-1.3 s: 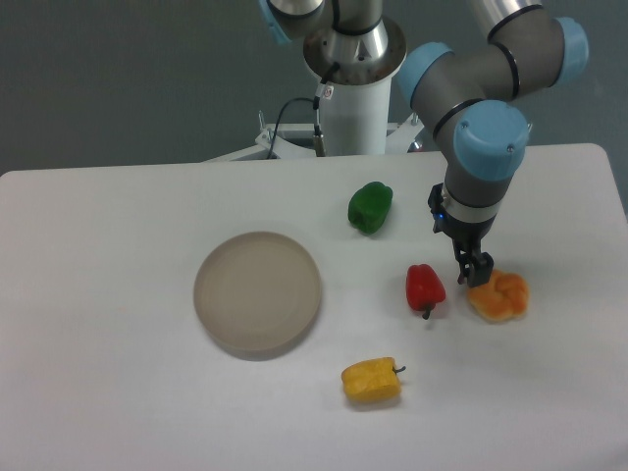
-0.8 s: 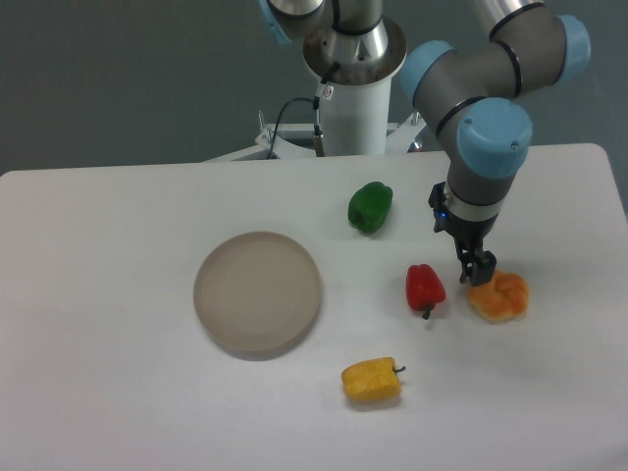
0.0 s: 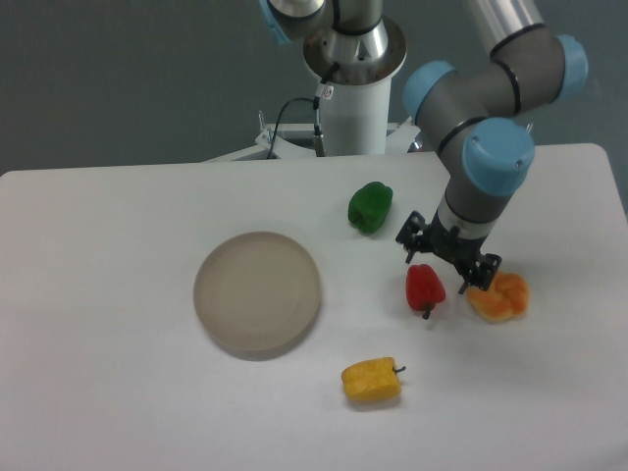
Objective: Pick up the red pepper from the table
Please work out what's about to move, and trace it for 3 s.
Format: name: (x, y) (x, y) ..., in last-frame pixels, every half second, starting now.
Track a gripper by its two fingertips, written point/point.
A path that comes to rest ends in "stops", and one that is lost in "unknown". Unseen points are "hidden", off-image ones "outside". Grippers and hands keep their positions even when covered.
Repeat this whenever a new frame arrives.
red pepper: (425, 288) (425, 288) (425, 288) (427, 291) (439, 294) (453, 266) (467, 239)
gripper: (458, 282)/(410, 254) (467, 296)/(416, 279) (454, 288)/(406, 273) (441, 289)/(406, 277) (447, 294)/(433, 290) (453, 257)/(446, 254) (485, 237)/(482, 231)

